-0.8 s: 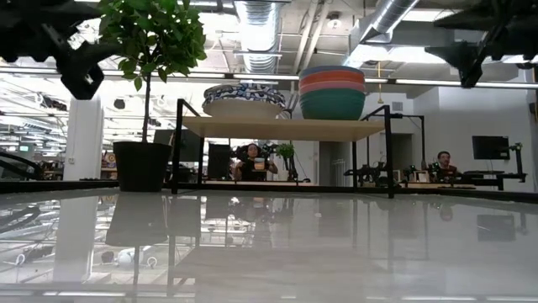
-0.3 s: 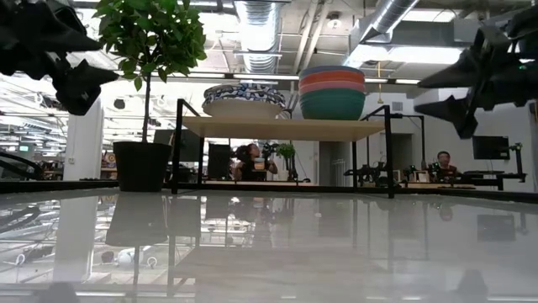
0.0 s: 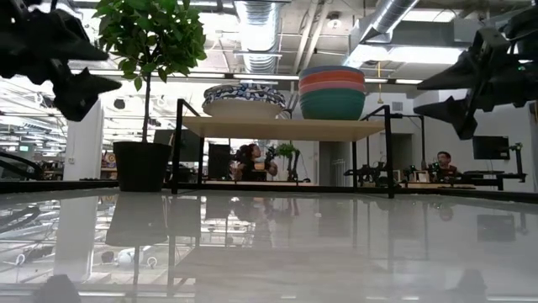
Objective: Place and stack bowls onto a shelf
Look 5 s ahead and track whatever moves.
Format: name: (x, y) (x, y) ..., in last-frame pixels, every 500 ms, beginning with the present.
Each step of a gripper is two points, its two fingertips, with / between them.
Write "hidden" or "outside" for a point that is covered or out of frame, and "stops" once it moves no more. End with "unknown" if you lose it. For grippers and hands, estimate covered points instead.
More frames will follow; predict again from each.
robot's left gripper: (117, 83)/(107, 58) (109, 47)/(87, 18) (112, 56)/(91, 30) (113, 58)/(92, 31) (123, 75)/(106, 53) (130, 71)/(111, 49) (137, 78)/(123, 58) stops
robot's right gripper: (417, 90)/(414, 113) (441, 40)/(420, 67) (455, 43)/(429, 72) (461, 23)/(432, 54) (444, 48)/(423, 68) (433, 73)/(418, 90) stops

